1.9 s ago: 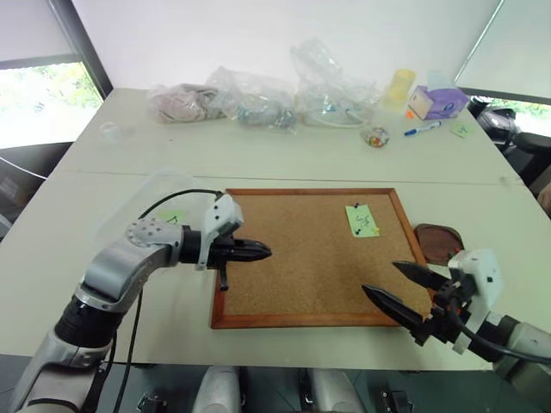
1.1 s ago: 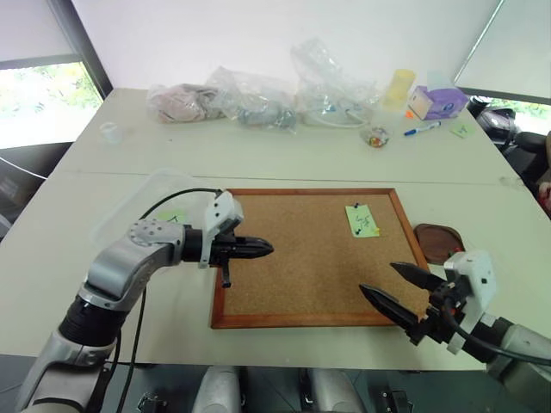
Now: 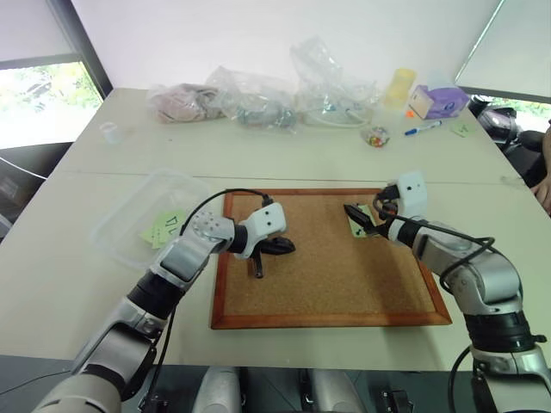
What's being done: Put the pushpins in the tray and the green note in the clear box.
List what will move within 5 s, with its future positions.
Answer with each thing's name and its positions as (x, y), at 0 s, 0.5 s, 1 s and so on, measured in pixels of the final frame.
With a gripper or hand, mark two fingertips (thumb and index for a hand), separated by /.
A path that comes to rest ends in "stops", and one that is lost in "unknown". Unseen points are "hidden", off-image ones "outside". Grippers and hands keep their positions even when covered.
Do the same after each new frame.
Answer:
dark pushpin: (356, 206) hidden hidden hidden hidden hidden (432, 242) hidden hidden hidden hidden
right gripper: (343, 205)/(379, 197) (346, 205)/(365, 201) (352, 199)/(359, 198) (371, 198)/(374, 197) (404, 221)/(406, 220) (430, 241)/(433, 239) (433, 230)/(451, 232) (392, 226)/(424, 226) (366, 229)/(396, 226) (376, 230)/(380, 229) (390, 224)/(393, 225)
human hand: (531, 190)/(540, 206) (543, 201)/(549, 213) (545, 201)/(549, 211) (546, 200)/(549, 210) (546, 199)/(549, 209) (546, 198)/(549, 208) (546, 198)/(549, 208) outside outside (544, 197)/(549, 209) (546, 196)/(549, 206)

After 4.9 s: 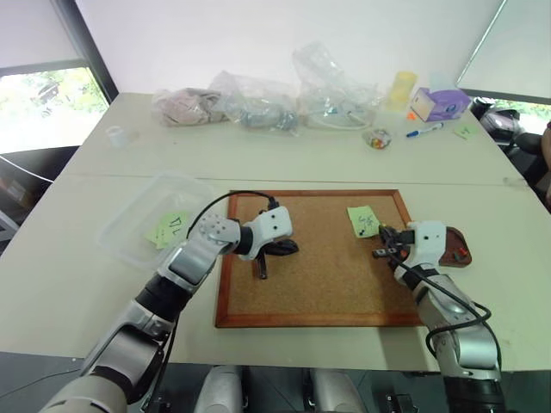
green paper note: (365, 221) (363, 221) (362, 221) (362, 221) (362, 221) (362, 221) (362, 221) (369, 210) (375, 195) (382, 180) (377, 178)
yellow pushpin: (383, 225) hidden hidden hidden (439, 241) (439, 241) (439, 241) hidden hidden hidden hidden
left gripper: (299, 249)/(298, 250) (299, 249)/(297, 250) (299, 249)/(297, 250) (299, 249)/(298, 250) (299, 249)/(298, 250) (299, 249)/(298, 250) (299, 249)/(298, 250) (299, 249)/(298, 250) (328, 216)/(319, 225) (365, 174)/(346, 194) (381, 173)/(370, 184)
right gripper: (380, 225)/(383, 226) (429, 220)/(433, 220) (412, 221)/(425, 219) (379, 224)/(404, 219) (345, 229)/(380, 221) (352, 229)/(364, 227) (356, 229)/(361, 228) (368, 214)/(372, 213) (376, 198)/(380, 197) (382, 183)/(386, 181) (383, 181)/(388, 179)

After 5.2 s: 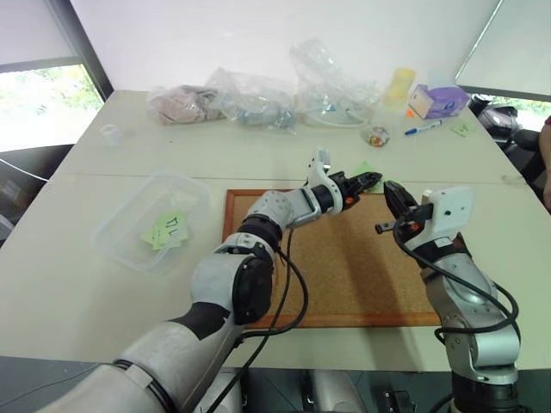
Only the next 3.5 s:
green paper note: (372, 178) (363, 189) (373, 224) (372, 223) (373, 223) (340, 178) (199, 169) (158, 209)
left gripper: (382, 176)/(378, 180) (371, 183)/(368, 187) (387, 218)/(384, 219) (386, 216)/(382, 219) (387, 217)/(383, 219) (351, 170)/(347, 173) (211, 164)/(208, 166) (173, 200)/(158, 190)
right gripper: (384, 182)/(389, 181) (433, 172)/(438, 170) (426, 240)/(430, 238) (423, 237)/(433, 237) (437, 217)/(443, 215) (402, 207)/(437, 199) (308, 239)/(339, 215) (278, 249)/(305, 222)
human hand: (545, 195)/(549, 207) (546, 195)/(549, 207) (545, 194)/(549, 206) (546, 194)/(549, 206) (545, 194)/(549, 206) (536, 187)/(542, 202) (532, 189)/(541, 202) outside

